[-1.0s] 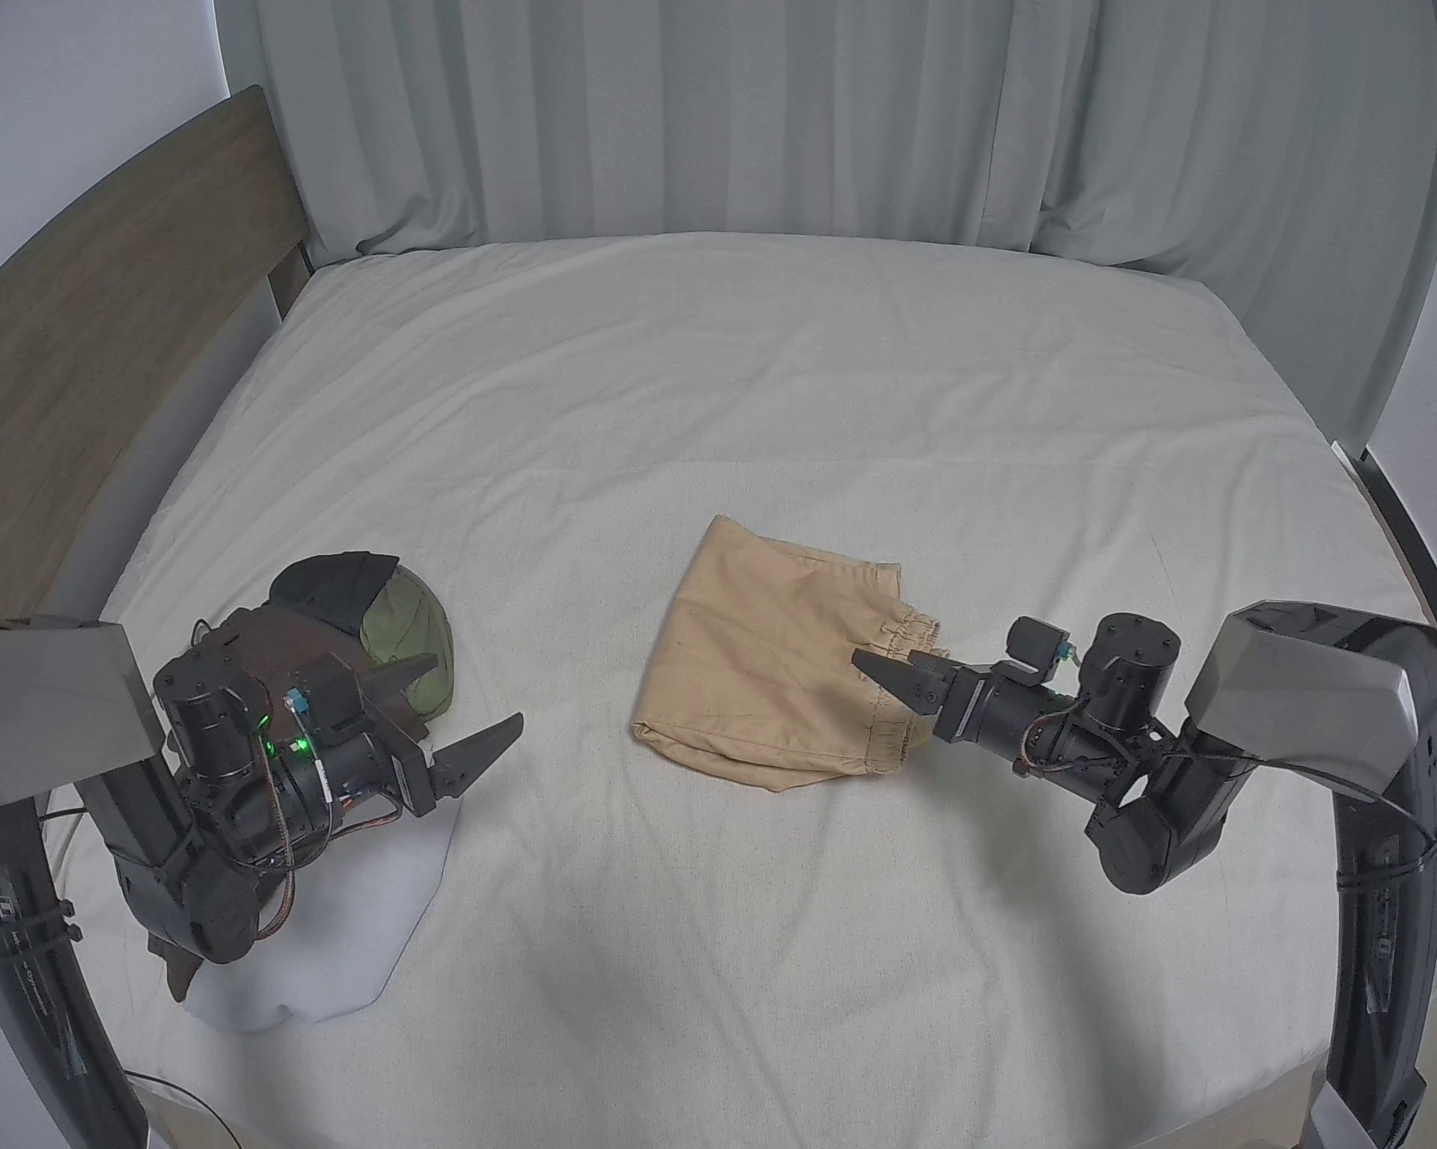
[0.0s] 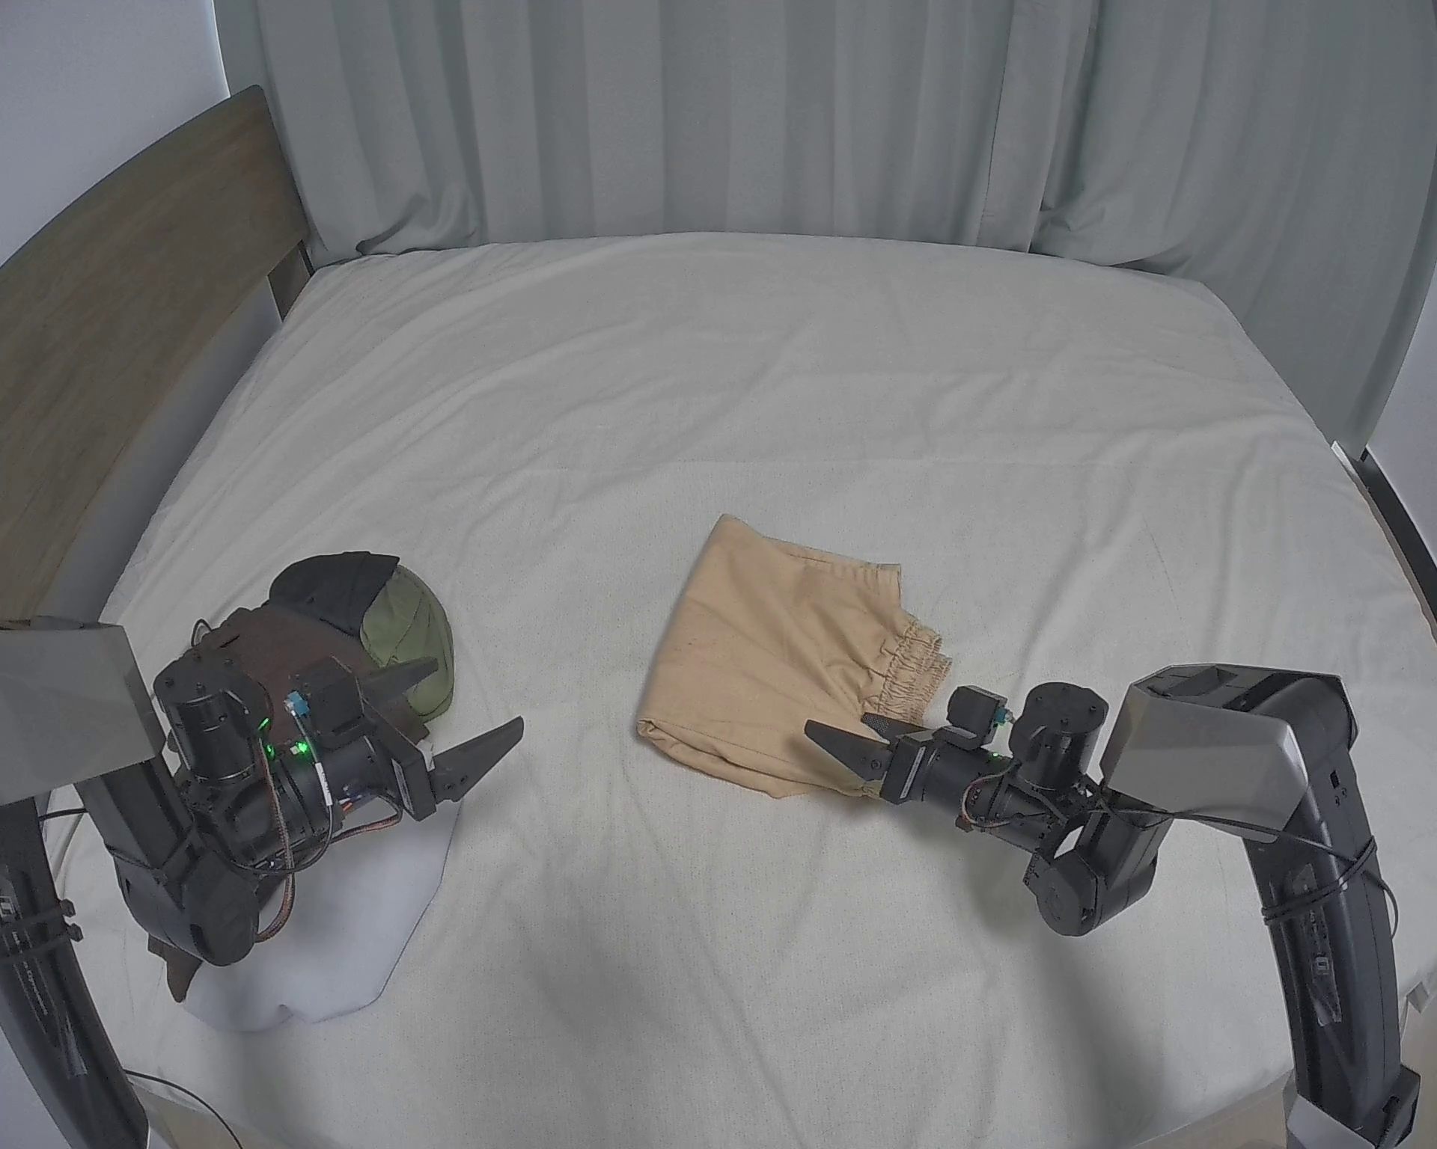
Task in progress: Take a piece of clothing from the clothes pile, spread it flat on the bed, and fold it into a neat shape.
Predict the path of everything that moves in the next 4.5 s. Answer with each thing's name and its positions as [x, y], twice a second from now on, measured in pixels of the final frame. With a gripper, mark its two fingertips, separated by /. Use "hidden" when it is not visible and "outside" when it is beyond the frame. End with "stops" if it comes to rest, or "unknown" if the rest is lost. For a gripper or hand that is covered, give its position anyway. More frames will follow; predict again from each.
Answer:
robot's left gripper: [439, 668]/[520, 727] [446, 661]/[528, 724] [499, 634]/[587, 743] [424, 641]/[527, 816] [209, 672]/[308, 839] [106, 779]/[201, 933] [89, 908]/[196, 1046] [83, 943]/[190, 1037] [72, 965]/[174, 1026] [70, 965]/[172, 1025]
robot's right gripper: [813, 722]/[868, 716] [828, 647]/[887, 636] [978, 589]/[1053, 552] [1267, 536]/[1308, 490] outside outside [1418, 978]/outside [1369, 946]/outside [1352, 963]/[1428, 909] [1352, 963]/[1428, 909]

